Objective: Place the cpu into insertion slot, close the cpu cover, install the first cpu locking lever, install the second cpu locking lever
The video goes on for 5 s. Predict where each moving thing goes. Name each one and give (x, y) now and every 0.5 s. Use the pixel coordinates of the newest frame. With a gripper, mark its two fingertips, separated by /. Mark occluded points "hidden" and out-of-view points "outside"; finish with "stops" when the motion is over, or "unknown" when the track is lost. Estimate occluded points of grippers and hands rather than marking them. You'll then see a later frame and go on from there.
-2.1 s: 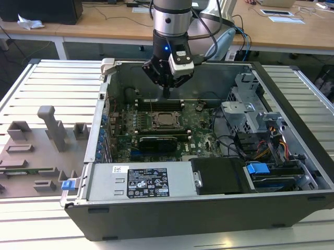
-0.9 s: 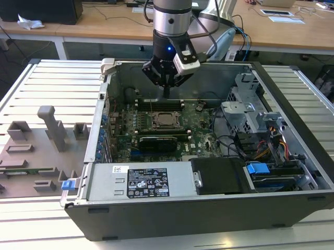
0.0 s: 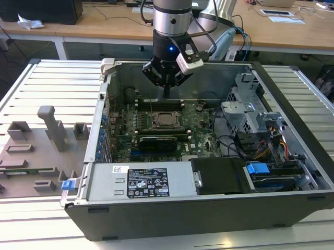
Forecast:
second metal cpu locking lever: (152, 117) (152, 117) (152, 117) (152, 117) (152, 117) (152, 117) (152, 117) (152, 117) (161, 122) (164, 124) (164, 124)
gripper: (166, 97)/(166, 97) (166, 97)/(166, 97) (166, 97)/(166, 97) (165, 97)/(164, 97) (160, 97)/(160, 97) (154, 97)/(154, 97) (150, 97)/(149, 97) (147, 98)/(146, 98) (145, 99)/(145, 99) stops

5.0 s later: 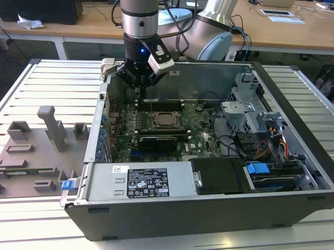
first metal cpu locking lever: (151, 103) (151, 103) (152, 103) (155, 104) (159, 106) (163, 108) stops
gripper: (144, 97)/(143, 97) (144, 95)/(144, 95) (147, 96)/(147, 96) (151, 96)/(151, 96) (154, 97)/(153, 97) (153, 100)/(153, 100) (153, 103)/(153, 103) (153, 104)/(153, 104) (153, 105)/(153, 105) (153, 106)/(153, 106) (154, 108)/(154, 108)

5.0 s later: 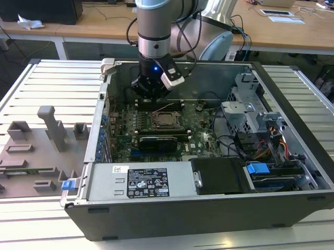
gripper: (154, 108)/(154, 108) (156, 109)/(156, 109) (159, 110)/(159, 110) (164, 110)/(163, 110) (167, 111)/(167, 111) (168, 112)/(168, 112) (169, 111)/(169, 111) (170, 110)/(170, 110) (170, 112)/(170, 112) (170, 117)/(170, 117) (171, 120)/(171, 120)

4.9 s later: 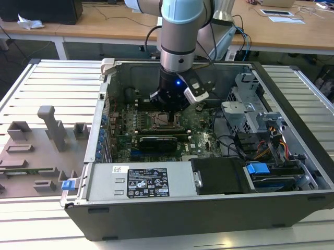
gripper: (171, 120)/(171, 120) (171, 119)/(171, 119) (171, 117)/(171, 117) (171, 115)/(171, 115) (172, 114)/(171, 114) (172, 111)/(172, 111) (172, 111)/(172, 111) (172, 111)/(172, 111) (172, 111)/(172, 111) (172, 112)/(172, 112) (173, 117)/(173, 117)

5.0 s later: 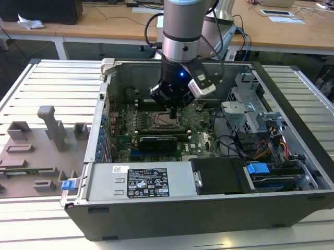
gripper: (173, 117)/(173, 117) (173, 120)/(173, 120) (173, 122)/(173, 122) (173, 124)/(173, 124) (173, 126)/(173, 126) (173, 127)/(173, 127) (173, 129)/(172, 129) (172, 126)/(172, 126) stops

